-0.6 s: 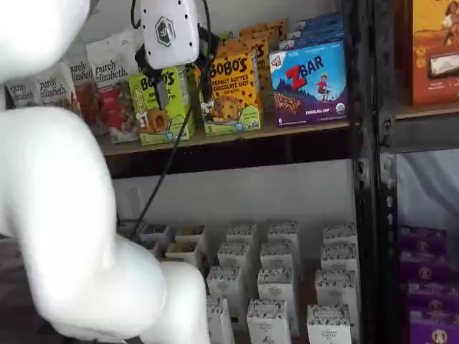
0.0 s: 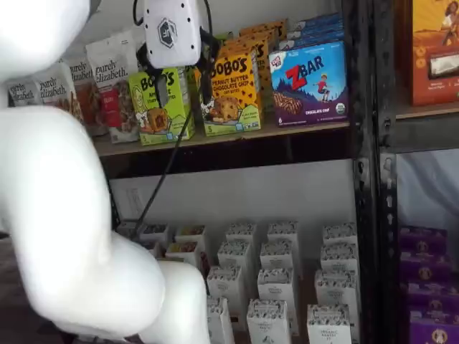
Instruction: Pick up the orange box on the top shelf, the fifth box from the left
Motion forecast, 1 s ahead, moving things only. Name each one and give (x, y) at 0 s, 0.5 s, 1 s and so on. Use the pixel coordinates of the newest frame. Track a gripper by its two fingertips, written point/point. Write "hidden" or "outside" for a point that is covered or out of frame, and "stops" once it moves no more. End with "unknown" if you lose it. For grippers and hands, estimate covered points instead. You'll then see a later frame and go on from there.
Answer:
gripper: (167, 103)/(207, 100) (175, 91)/(213, 86) (179, 72)/(215, 65)

